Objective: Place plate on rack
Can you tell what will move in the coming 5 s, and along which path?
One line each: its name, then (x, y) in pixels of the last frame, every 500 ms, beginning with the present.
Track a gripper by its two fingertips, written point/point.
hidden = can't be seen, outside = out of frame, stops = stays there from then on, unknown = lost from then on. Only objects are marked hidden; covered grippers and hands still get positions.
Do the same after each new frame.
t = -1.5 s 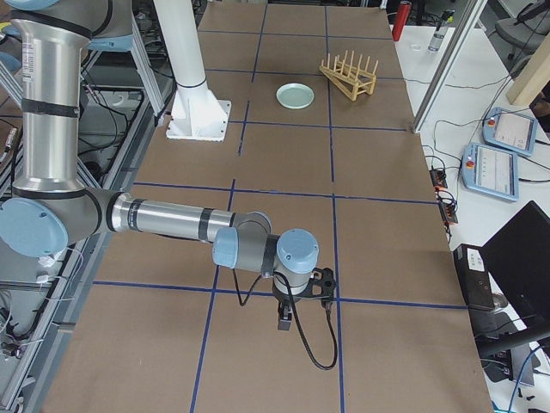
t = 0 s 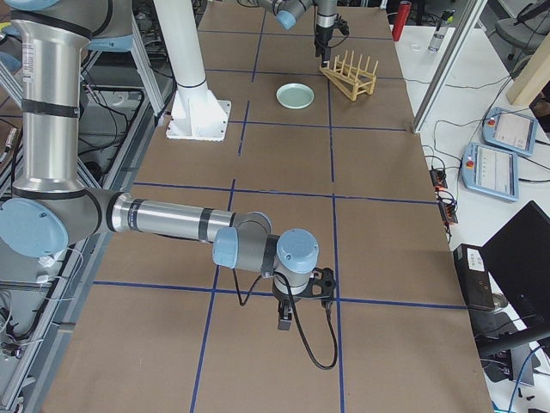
pale green plate: (295, 96) (295, 96) (295, 96) (295, 96) (295, 96) (295, 96) (295, 95) (298, 93) (309, 85) (328, 64) (346, 43)
robot's left gripper: (317, 61)/(322, 70) (306, 86)/(313, 99) (298, 96)/(304, 110) (299, 104)/(302, 111) (301, 107)/(301, 108) (301, 106)/(303, 110) (301, 106)/(302, 110) (302, 108)/(302, 108) (316, 91)/(316, 92) (342, 55)/(342, 55) (362, 21)/(362, 20)

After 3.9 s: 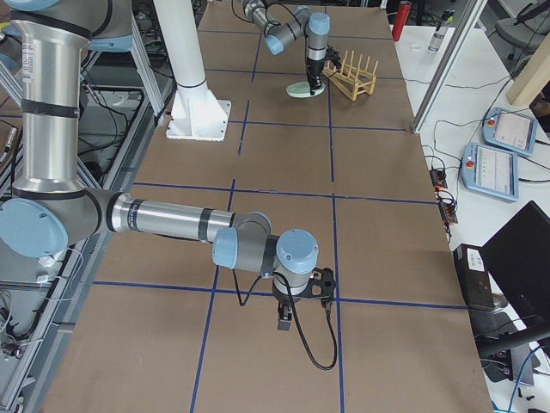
pale green plate: (305, 89) (324, 68) (343, 47) (357, 33) (363, 36) (368, 39) (369, 44) (367, 52) (366, 57) (365, 62) (364, 64)
robot's left gripper: (312, 96)/(312, 96) (337, 63)/(337, 63) (359, 25)/(359, 25) (377, 9)/(378, 9) (381, 4)/(381, 3) (373, 24)/(373, 24) (370, 34)/(370, 33) (368, 43)/(369, 42) (365, 49)/(365, 49) (367, 49)/(367, 48) (364, 45)/(372, 37)

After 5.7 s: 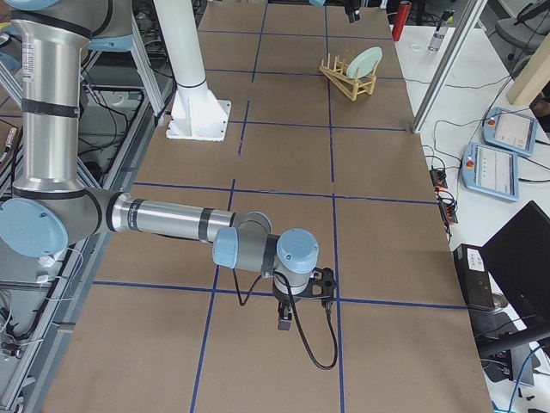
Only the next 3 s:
robot's left gripper: (351, 27)/(356, 25) (341, 15)/(340, 20) (328, 1)/(324, 9) outside stops

